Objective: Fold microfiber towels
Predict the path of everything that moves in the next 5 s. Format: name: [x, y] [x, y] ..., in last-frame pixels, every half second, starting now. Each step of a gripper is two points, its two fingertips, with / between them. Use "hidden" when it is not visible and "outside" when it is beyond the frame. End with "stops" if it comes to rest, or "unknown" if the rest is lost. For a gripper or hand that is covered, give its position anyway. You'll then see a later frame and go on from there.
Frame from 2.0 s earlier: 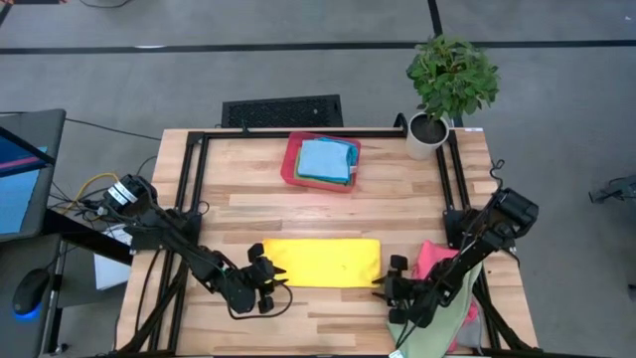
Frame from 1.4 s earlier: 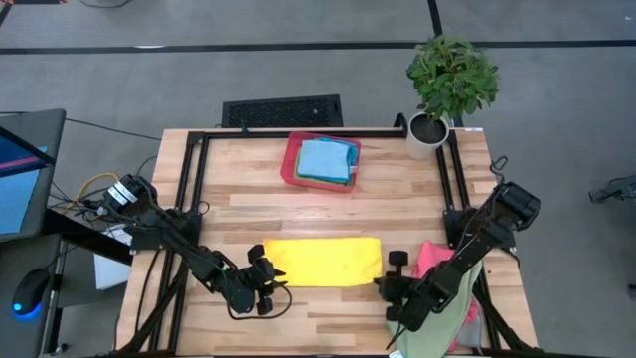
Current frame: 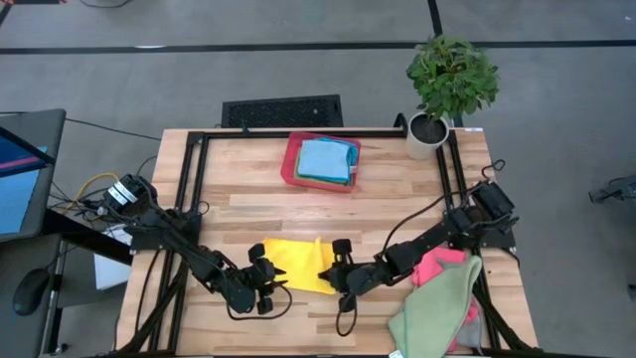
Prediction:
robot's left gripper: [286, 274]/[287, 281] [286, 272]/[288, 280] [290, 273]/[292, 281] [318, 272]/[319, 280] [312, 278]/[314, 285] [305, 280]/[307, 287] [303, 282]/[304, 289] [303, 282]/[304, 289] [303, 282]/[304, 289] [302, 281]/[303, 288] [276, 280]/[280, 286]
robot's right gripper: [319, 277]/[319, 275] [317, 278]/[316, 269] [318, 285]/[317, 271] [329, 283]/[331, 273] [329, 283]/[330, 274] [325, 282]/[326, 273] [315, 255]/[316, 248] [314, 262]/[315, 254] [319, 292]/[319, 284] stops

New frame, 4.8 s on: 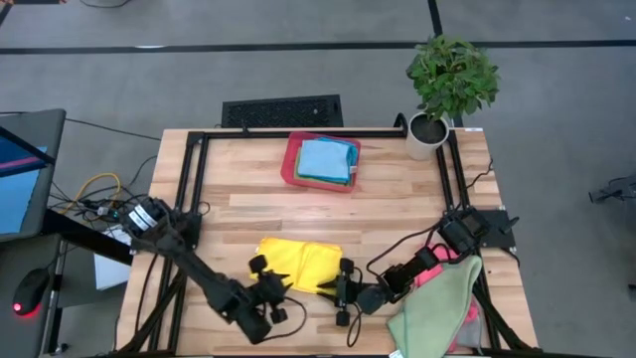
robot's left gripper: [289, 276]/[292, 282] [255, 275]/[260, 281] [248, 270]/[257, 279] [249, 269]/[258, 279] [241, 269]/[255, 280] [242, 268]/[257, 277] [249, 274]/[262, 282] [252, 270]/[265, 277] [255, 274]/[260, 276] [257, 271]/[257, 271] [264, 267]/[264, 267]
robot's right gripper: [317, 293]/[318, 285] [317, 293]/[318, 285] [317, 292]/[318, 285] [317, 293]/[318, 285] [317, 293]/[318, 285] [317, 293]/[318, 286] [317, 293]/[318, 285] [317, 293]/[318, 285] [314, 294]/[314, 286] [311, 281]/[312, 273] [303, 284]/[304, 276]

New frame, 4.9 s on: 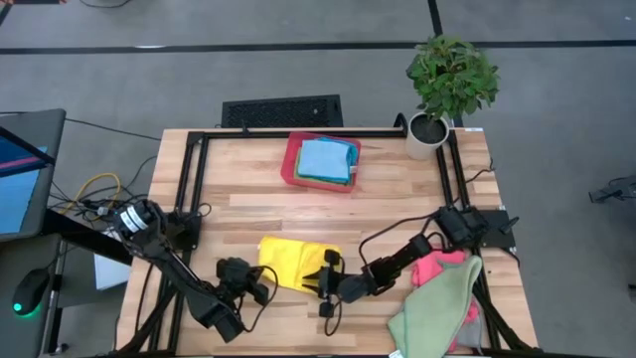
yellow microfiber towel: [299, 265] [305, 266] [311, 267] [317, 267] [319, 267] stops
robot's left gripper: [262, 267]/[262, 267] [280, 268]/[280, 268] [303, 277]/[303, 277] [307, 283]/[307, 283] [311, 282]/[311, 282] [314, 287]/[314, 287] [324, 289]/[324, 289] [327, 291]/[327, 292] [326, 281]/[333, 292] [332, 280]/[339, 292] [316, 263]/[323, 276]
robot's right gripper: [302, 286]/[303, 278] [304, 286]/[305, 279] [304, 287]/[305, 279] [305, 287]/[306, 279] [321, 287]/[322, 279] [327, 291]/[329, 283] stops

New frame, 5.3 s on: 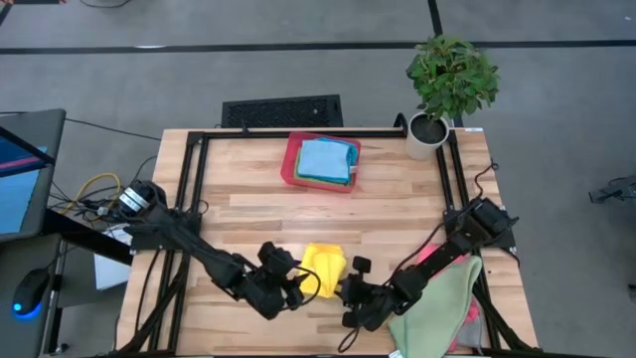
robot's right gripper: [332, 291]/[333, 283] [329, 284]/[331, 276] [305, 277]/[306, 269] [324, 269]/[326, 262] [320, 272]/[322, 265] [315, 266]/[321, 253] [317, 263]/[322, 255] [323, 263]/[324, 260] [334, 261]/[335, 261] [349, 257]/[355, 249] [331, 277]/[336, 268]

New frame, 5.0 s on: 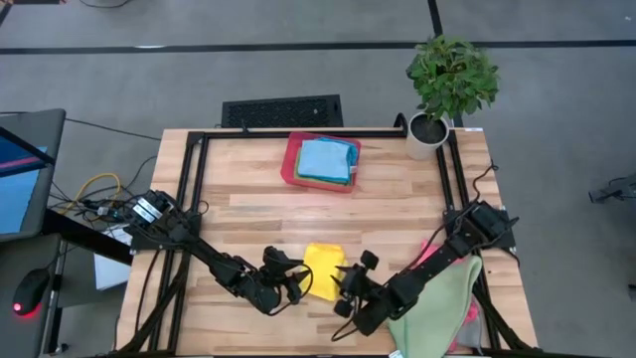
robot's left gripper: [304, 262]/[310, 271] [307, 266]/[313, 275] [309, 271]/[314, 280] [308, 276]/[313, 286] [308, 276]/[314, 286] [305, 255]/[311, 265] [304, 246]/[308, 250] [305, 248]/[308, 251] [308, 253]/[310, 257] [302, 249]/[305, 255] [318, 247]/[321, 259]
robot's right gripper: [331, 277]/[336, 268] [339, 275]/[343, 268] [327, 291]/[330, 283] [332, 289]/[335, 282] [327, 263]/[330, 257] [327, 263]/[331, 257] [327, 264]/[331, 258] [321, 279]/[324, 271] [326, 285]/[328, 278] [341, 282]/[345, 269] [337, 300]/[340, 287]

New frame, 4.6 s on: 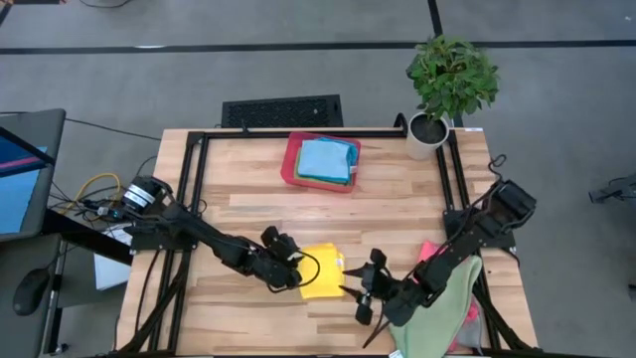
yellow microfiber towel: [320, 271] [320, 271] [320, 271] [320, 271] [320, 271] [320, 271] [320, 271] [319, 271] [319, 270] [320, 264] [324, 233]
robot's left gripper: [300, 250]/[304, 257] [319, 243]/[322, 255] [310, 252]/[313, 262] [279, 267]/[286, 276] [286, 269]/[295, 276] [291, 273]/[300, 279] [294, 274]/[305, 279] [296, 271]/[310, 276] [304, 270]/[310, 272] [312, 262]/[312, 262] [319, 230]/[319, 230]
robot's right gripper: [339, 286]/[343, 272] [336, 297]/[339, 285] [340, 283]/[346, 271] [347, 279]/[355, 267] [345, 276]/[354, 266] [344, 275]/[354, 265] [343, 272]/[353, 262] [334, 275]/[343, 267] [331, 274]/[338, 268] [333, 269]/[334, 268] [334, 236]/[334, 236]

